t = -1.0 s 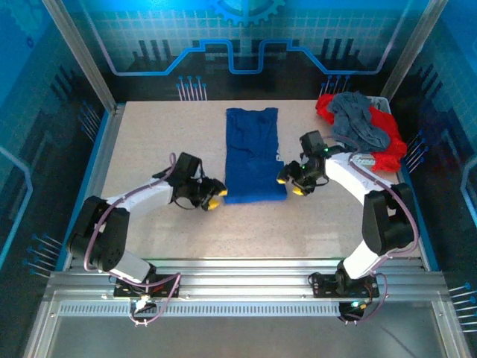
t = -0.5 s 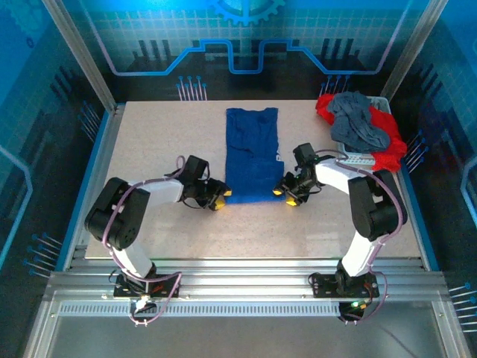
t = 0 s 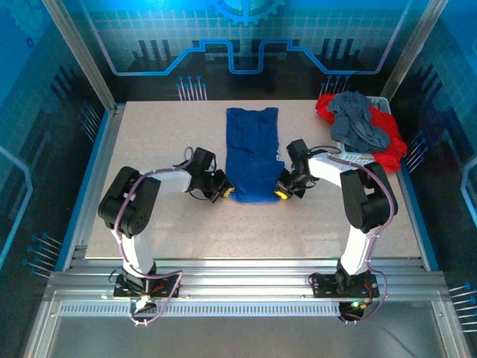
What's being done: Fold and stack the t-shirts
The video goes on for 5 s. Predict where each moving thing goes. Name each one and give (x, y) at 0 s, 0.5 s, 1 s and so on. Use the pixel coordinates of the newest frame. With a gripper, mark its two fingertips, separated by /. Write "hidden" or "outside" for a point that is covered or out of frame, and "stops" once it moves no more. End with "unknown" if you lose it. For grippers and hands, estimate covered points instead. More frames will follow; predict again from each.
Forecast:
blue printed t-shirt: (253, 156) (250, 169) (244, 189) (242, 186) (239, 175) (238, 172) (238, 172) (239, 171) (238, 172) (228, 172) (204, 156)
robot's left gripper: (232, 191)/(232, 191) (227, 199)/(227, 199) (223, 226)/(223, 226) (218, 183)/(219, 183) (207, 159)/(212, 146) (210, 155)/(212, 149) (233, 152)/(235, 148) (225, 145)/(231, 136) (250, 201)/(255, 189) (258, 198)/(260, 186) (239, 188)/(239, 182)
robot's right gripper: (279, 195)/(279, 195) (278, 200)/(278, 200) (281, 224)/(281, 224) (266, 176)/(266, 176) (255, 140)/(263, 149) (259, 155)/(264, 159) (264, 181)/(266, 183) (265, 177)/(268, 180) (262, 152)/(269, 158) (251, 166)/(257, 171) (258, 153)/(266, 159)

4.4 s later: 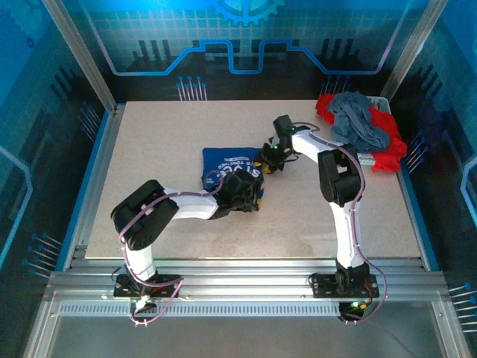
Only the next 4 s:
blue printed t-shirt: (233, 175) (208, 159) (184, 143) (159, 127) stops
robot's left gripper: (260, 200)/(261, 187) (246, 191)/(247, 185) (194, 166)/(194, 161) (179, 143)/(180, 139) (173, 144)/(176, 132) (148, 151)/(157, 126) (116, 198)/(139, 178) (137, 190)/(163, 183) (146, 177)/(171, 172)
robot's right gripper: (254, 166)/(260, 170) (254, 160)/(262, 166) (272, 152)/(280, 159) (274, 159)/(283, 165) (266, 154)/(275, 159) (277, 137)/(298, 145) (314, 162)/(343, 168) (314, 178)/(341, 178) (313, 169)/(339, 168)

